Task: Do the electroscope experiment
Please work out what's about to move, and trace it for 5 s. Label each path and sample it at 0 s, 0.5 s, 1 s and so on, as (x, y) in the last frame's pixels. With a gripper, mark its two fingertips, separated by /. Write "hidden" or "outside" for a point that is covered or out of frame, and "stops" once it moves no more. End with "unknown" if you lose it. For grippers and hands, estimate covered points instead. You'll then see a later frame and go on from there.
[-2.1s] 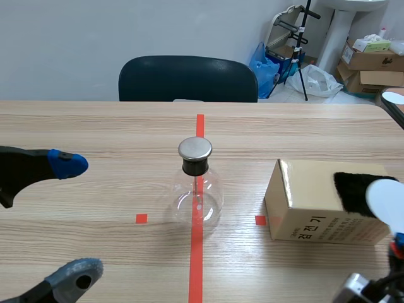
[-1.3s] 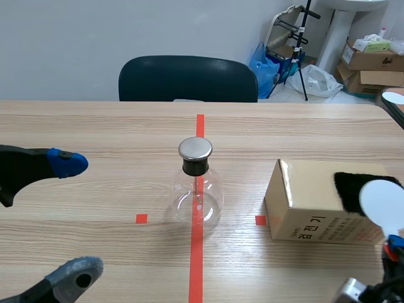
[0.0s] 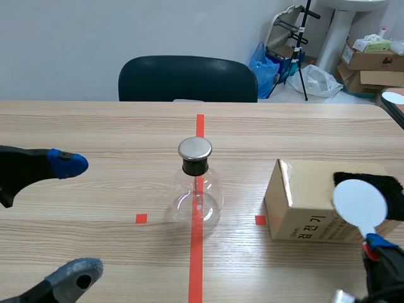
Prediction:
white round plastic paddle: (360, 207) (396, 212) (380, 211) (365, 210) (365, 210) (375, 211) (374, 209) (360, 157) (316, 150) (285, 139) (266, 132)
robot's left gripper: (84, 168)/(94, 255) (85, 168)/(95, 255) (85, 168)/(95, 255) (84, 168)/(95, 254) (84, 168)/(95, 254) (85, 170)/(96, 256) (84, 171)/(99, 240) (120, 219)/(120, 219) (152, 217)/(152, 217) (170, 207)/(170, 207) (170, 207)/(170, 207)
robot's right gripper: (371, 247)/(372, 246) (387, 252)/(387, 251) (396, 254)/(397, 254) (398, 255)/(399, 254) (375, 250)/(376, 249) (380, 251)/(381, 250) (383, 246)/(384, 245) (369, 189)/(369, 188) (321, 180)/(322, 180) (292, 168)/(293, 167) (266, 163)/(267, 163)

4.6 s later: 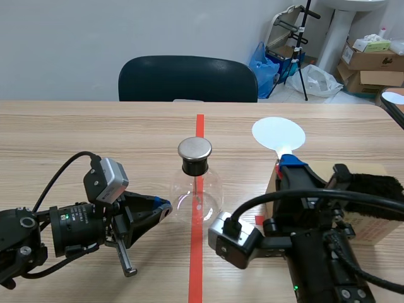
white round plastic paddle: (279, 136) (263, 130) (256, 132) (258, 138) (259, 140) stops
robot's right gripper: (285, 167)/(285, 166) (266, 163)/(266, 162) (263, 164)/(263, 163) (265, 166)/(266, 165) (267, 167)/(267, 166) stops

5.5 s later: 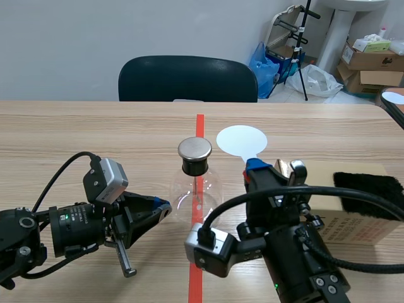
white round plastic paddle: (242, 143) (199, 153) (195, 155) (196, 154) (199, 153) (213, 145) (248, 134) (274, 131) (264, 131) (221, 138) (203, 143)
robot's right gripper: (252, 170)/(252, 170) (215, 180)/(216, 179) (211, 182)/(211, 181) (212, 182)/(212, 181) (213, 181)/(213, 180) (225, 170)/(225, 169) (257, 158)/(257, 157) (279, 154)/(279, 153) (276, 154)/(276, 154) (236, 161)/(236, 161) (216, 168)/(216, 168)

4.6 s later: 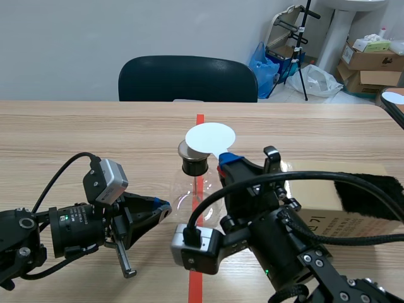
white round plastic paddle: (211, 140) (201, 143) (201, 143) (201, 143) (217, 138) (257, 132) (286, 130) (290, 130) stops
robot's right gripper: (227, 164)/(227, 163) (216, 168)/(216, 168) (216, 168)/(216, 168) (216, 168)/(216, 168) (221, 166)/(221, 165) (263, 155)/(263, 155) (293, 154)/(293, 153) stops

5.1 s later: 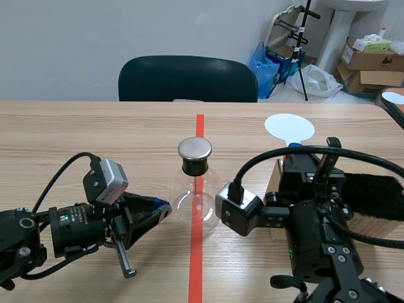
white round plastic paddle: (290, 130) (290, 130) (290, 130) (289, 130) (289, 130) (247, 133) (208, 141) (201, 143) stops
robot's right gripper: (292, 154)/(292, 153) (292, 154)/(292, 153) (292, 154)/(292, 153) (292, 154)/(292, 153) (292, 154)/(292, 153) (255, 157)/(255, 156) (220, 167)/(220, 166) (216, 168)/(216, 168) stops

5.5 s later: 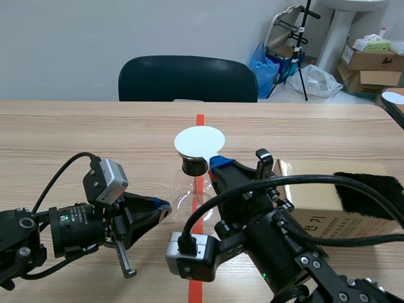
white round plastic paddle: (201, 143) (201, 143) (201, 143) (201, 143) (205, 142) (232, 135) (270, 130) (285, 130) (238, 137) (206, 142) (201, 143)
robot's right gripper: (216, 168)/(216, 168) (216, 168)/(216, 168) (216, 168)/(216, 168) (216, 168)/(216, 168) (216, 168)/(216, 168) (243, 160)/(243, 159) (278, 154)/(278, 154) (288, 154)/(289, 153) (251, 158)/(251, 157) (216, 168)/(216, 168) (216, 168)/(216, 168)

